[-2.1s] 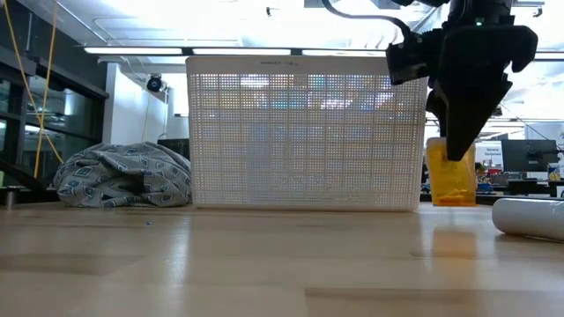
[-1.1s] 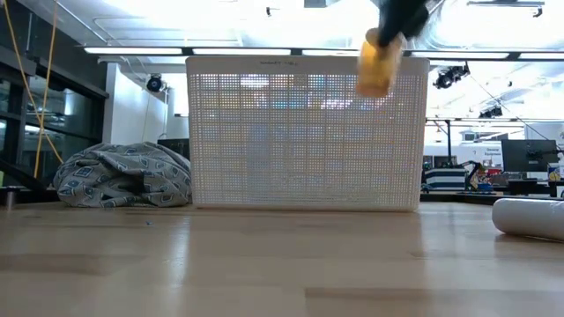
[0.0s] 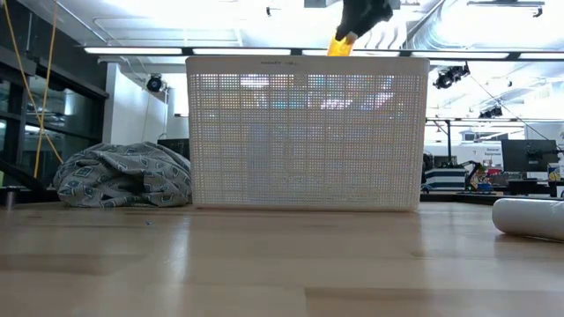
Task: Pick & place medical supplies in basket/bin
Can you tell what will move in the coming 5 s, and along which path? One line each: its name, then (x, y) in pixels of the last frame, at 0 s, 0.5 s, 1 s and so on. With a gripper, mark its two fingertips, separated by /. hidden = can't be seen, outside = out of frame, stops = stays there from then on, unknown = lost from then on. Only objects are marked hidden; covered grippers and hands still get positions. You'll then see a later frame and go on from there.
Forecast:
orange pill bottle: (340, 51) (337, 86) (329, 122) (324, 134) hidden hidden hidden hidden hidden hidden hidden
robot's right gripper: (338, 40)/(345, 45) (330, 74)/(338, 77) (322, 123)/(330, 122) (315, 129)/(323, 129) (334, 154)/(341, 151) (334, 158)/(342, 156) (335, 158)/(344, 154) (335, 158)/(344, 154) (337, 159)/(344, 154) (340, 160)/(349, 151) (344, 159)/(351, 151)

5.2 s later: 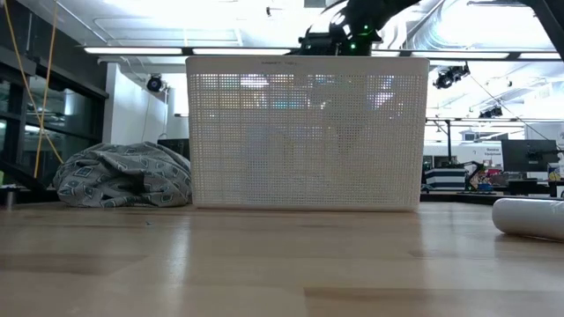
robot's right gripper: (344, 152)/(351, 145) (346, 126)/(354, 121) (344, 63)/(350, 66) outside outside outside outside outside/(508, 24) (517, 55)/(507, 69) (548, 128)/(539, 130) (562, 170)/(554, 174)

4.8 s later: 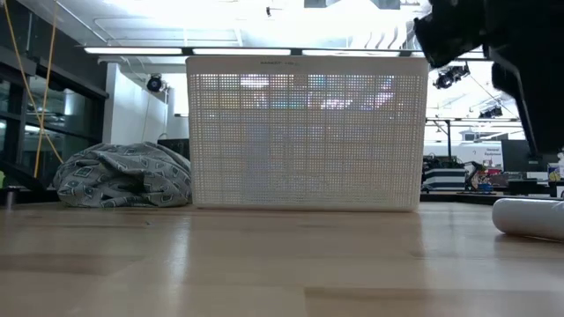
white gauze roll: (539, 219) (539, 219) (539, 219) (539, 219) (539, 219) (539, 219) (542, 221) (546, 220) (538, 203) (516, 160) (448, 0)
robot's right gripper: (550, 148)/(542, 153) (557, 175)/(550, 181) (539, 174)/(536, 181) (527, 174)/(527, 181) (528, 174)/(529, 181) (551, 173)/(549, 181) outside outside outside (556, 169)/(556, 176) outside/(450, 4)

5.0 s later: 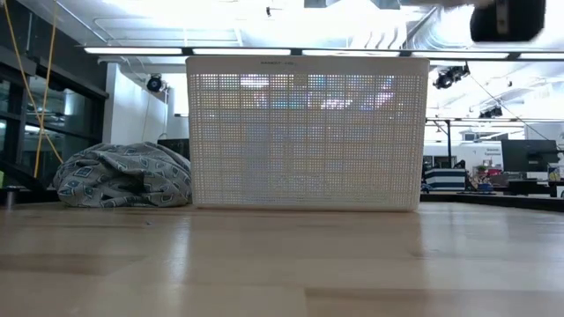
white gauze roll: (448, 0) hidden hidden hidden hidden hidden (360, 38) hidden hidden hidden hidden
robot's right gripper: outside/(450, 4) outside outside outside outside (347, 10)/(350, 14) (353, 42)/(356, 46) (332, 52)/(335, 58) (323, 75)/(327, 81) (338, 99)/(343, 104) (330, 102)/(335, 107)

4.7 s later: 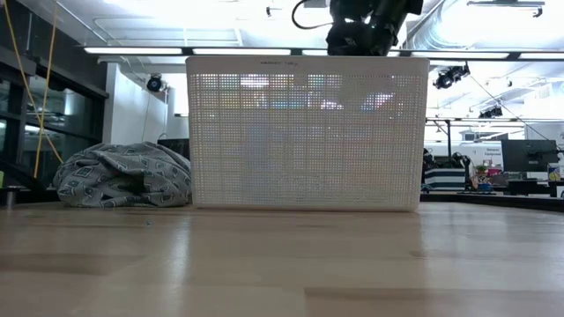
robot's right gripper: (341, 102)/(345, 107) (323, 115)/(327, 120) (318, 133)/(322, 138) (316, 135)/(320, 140) (312, 132)/(318, 140) (308, 126)/(316, 136) (303, 71)/(310, 85) (320, 6)/(324, 25) outside outside outside

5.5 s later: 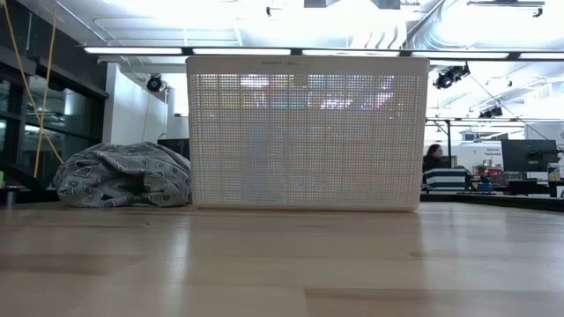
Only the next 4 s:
robot's left gripper: outside outside outside outside outside (137, 0)/outside (142, 20)/outside (143, 25)/outside (152, 36)/(148, 3)

